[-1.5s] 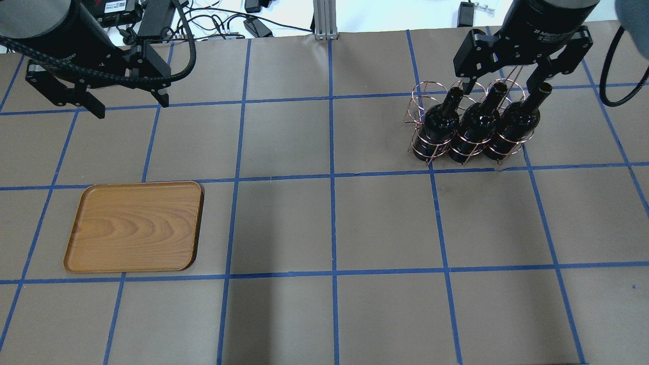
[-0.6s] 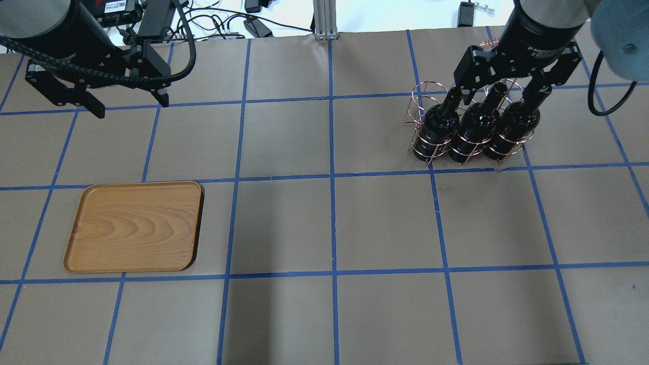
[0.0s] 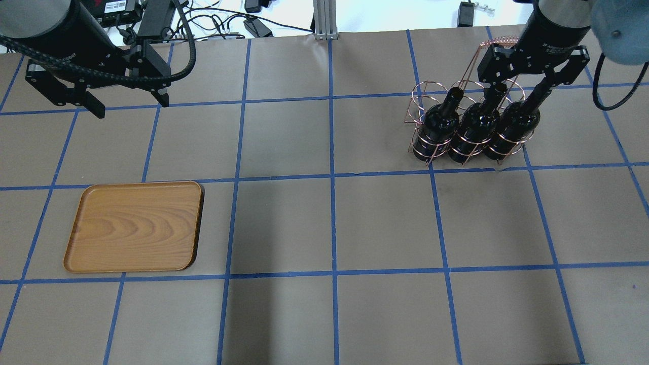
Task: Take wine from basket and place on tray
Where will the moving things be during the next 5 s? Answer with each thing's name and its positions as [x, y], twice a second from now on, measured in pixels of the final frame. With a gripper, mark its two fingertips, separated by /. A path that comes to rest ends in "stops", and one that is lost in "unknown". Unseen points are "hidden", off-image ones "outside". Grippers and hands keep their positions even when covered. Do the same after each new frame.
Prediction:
dark wine bottle: [476, 127] [476, 127] [476, 127] [478, 124] [489, 111] [499, 99] [477, 121] [380, 153] [345, 164] [316, 174] [317, 182]
robot's right gripper: [496, 90]/[545, 91] [488, 85]/[530, 86] [482, 92]/[513, 93] [486, 100]/[508, 100] [496, 98]/[513, 98] [522, 67]/[543, 66] [494, 89]/[518, 90] [378, 124]/[398, 127] [323, 139]/[340, 143] [310, 152]/[325, 157] [311, 160]/[327, 164]

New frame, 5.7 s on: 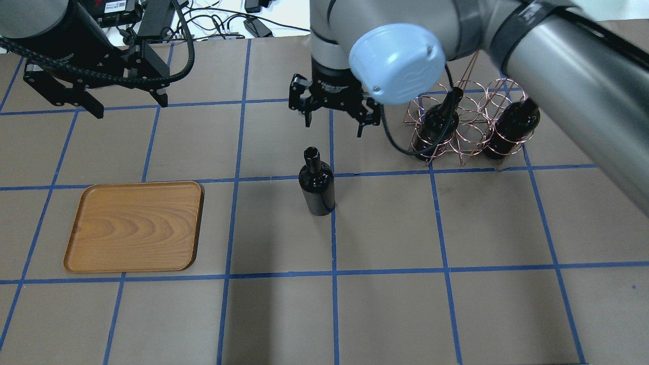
dark wine bottle: [317, 186] [317, 186] [317, 186] [317, 186] [317, 186] [317, 186] [317, 186] [317, 186] [308, 186] [276, 186] [220, 186]
robot's left gripper: [105, 112]/[164, 101] [105, 112]/[164, 101] [106, 112]/[165, 102] [108, 112]/[166, 101] [121, 104]/[177, 92] [186, 98]/[238, 87] [261, 119]/[309, 108] [294, 148]/[337, 141] [307, 156]/[322, 155] [259, 150]/[275, 149] [141, 162]/[157, 163]
robot's right gripper: [319, 120]/[364, 129] [410, 79]/[466, 77] [442, 90]/[500, 87] [457, 103]/[488, 102] [457, 105]/[510, 101] [455, 103]/[517, 98] [455, 105]/[516, 100] [453, 106]/[515, 102] [452, 110]/[512, 106] stops

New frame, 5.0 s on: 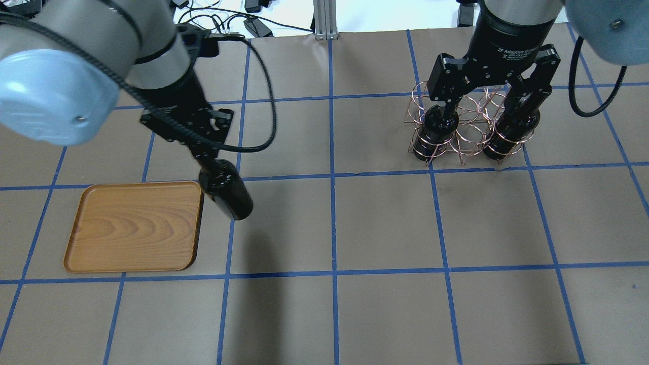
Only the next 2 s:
dark wine bottle: [223, 186] [99, 203] [101, 205] [104, 210] [105, 211]
robot's left gripper: [144, 161]/[160, 163] [55, 173]/[70, 174] [57, 175]/[72, 176] [63, 183]/[78, 184] [41, 174]/[81, 175]

